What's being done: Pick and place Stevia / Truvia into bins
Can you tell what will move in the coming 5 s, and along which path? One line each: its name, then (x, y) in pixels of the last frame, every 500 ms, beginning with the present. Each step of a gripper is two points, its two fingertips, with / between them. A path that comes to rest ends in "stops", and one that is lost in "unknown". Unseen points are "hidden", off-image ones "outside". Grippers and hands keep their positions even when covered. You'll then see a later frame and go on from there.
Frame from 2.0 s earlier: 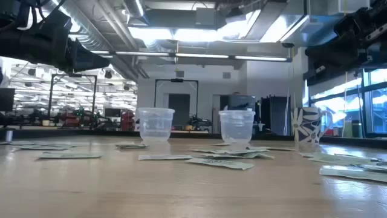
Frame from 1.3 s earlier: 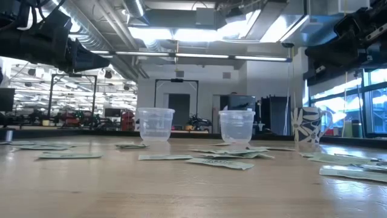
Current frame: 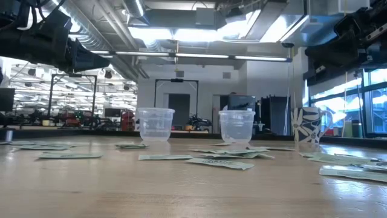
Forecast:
robot's right gripper: (306, 52)/(306, 52) (306, 52)/(306, 52) (306, 52)/(306, 52) (304, 52)/(304, 53) (304, 52)/(304, 53) (304, 49)/(304, 50) (307, 47)/(300, 53) (303, 30)/(297, 36) (286, 42)/(286, 47) (338, 84)/(347, 87) (375, 125)/(384, 125)

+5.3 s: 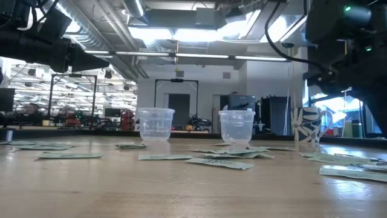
green sweetener packet: hidden hidden hidden hidden hidden (233, 98) (235, 106) (236, 117) (236, 133) stops
robot's right gripper: outside outside outside outside (244, 79)/(244, 79) (225, 85)/(225, 85) (233, 108)/(233, 108) (234, 111)/(234, 111) (229, 104)/(232, 104) (243, 97)/(243, 99) (256, 121)/(255, 122)

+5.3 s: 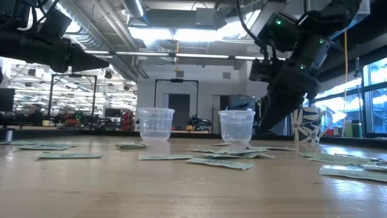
green sweetener packet: (277, 148) (277, 148) (277, 148) (275, 148) (271, 147) (259, 128) (236, 84) (241, 98) (237, 105) (238, 107) (237, 111)
robot's right gripper: (261, 132)/(260, 132) (262, 138)/(261, 137) (262, 138)/(261, 138) (261, 148)/(260, 148) (261, 148)/(261, 148) (243, 121)/(243, 121) (228, 83)/(228, 83) (232, 96)/(232, 96) (229, 101)/(230, 101) stops

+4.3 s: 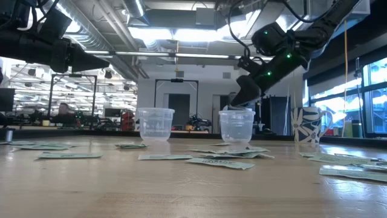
green sweetener packet: (238, 108) (237, 106) (237, 127) (237, 132) (237, 132) (237, 132) hidden hidden hidden hidden hidden
robot's right gripper: (231, 104)/(231, 104) (229, 100)/(229, 100) (229, 101)/(230, 101) (225, 99)/(226, 99) (225, 105)/(225, 105) (219, 130)/(219, 130) (217, 149)/(217, 149) (219, 152)/(219, 152) stops

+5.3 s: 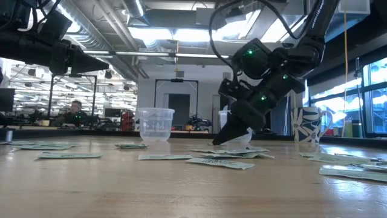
green sweetener packet: (218, 144) (218, 96) (230, 105) (235, 115) (237, 125) (238, 132) stops
robot's left gripper: (108, 67)/(108, 67) (108, 67)/(108, 67) (108, 67)/(108, 67) (108, 67)/(108, 67) (107, 67)/(108, 67) (105, 58)/(107, 58) (109, 59)/(107, 56) (67, 93)/(62, 89) (42, 124)/(39, 124) (25, 131)/(24, 131) (11, 139)/(10, 140)
robot's right gripper: (215, 143)/(215, 143) (214, 89)/(214, 89) (228, 96)/(228, 96) (232, 116)/(232, 116) (230, 112)/(231, 112) (221, 85)/(223, 86) (224, 83)/(225, 84) (224, 82)/(225, 84) stops

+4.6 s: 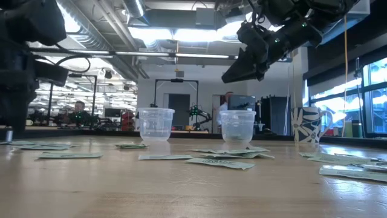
green sweetener packet: (15, 143) (15, 143) (15, 143) (14, 143) (14, 142) (13, 142) (13, 136) (53, 115) (120, 81) (158, 48) (165, 36)
robot's left gripper: (20, 132)/(19, 133) (8, 140)/(8, 142) (5, 143)/(4, 144) (6, 144)/(6, 144) (5, 144)/(4, 145) (2, 146)/(2, 146) (25, 132)/(25, 132) (44, 121)/(44, 121) (138, 79)/(138, 79) (168, 47)/(168, 47) (166, 31)/(166, 31)
robot's right gripper: (222, 79)/(223, 81) (222, 80)/(223, 81) (222, 80)/(223, 81) (222, 80)/(223, 81) (222, 80)/(223, 81) (222, 80)/(223, 81) (223, 81)/(224, 83) (223, 81)/(224, 83) (223, 81)/(224, 82) (214, 63)/(215, 65) (203, 36)/(202, 38)

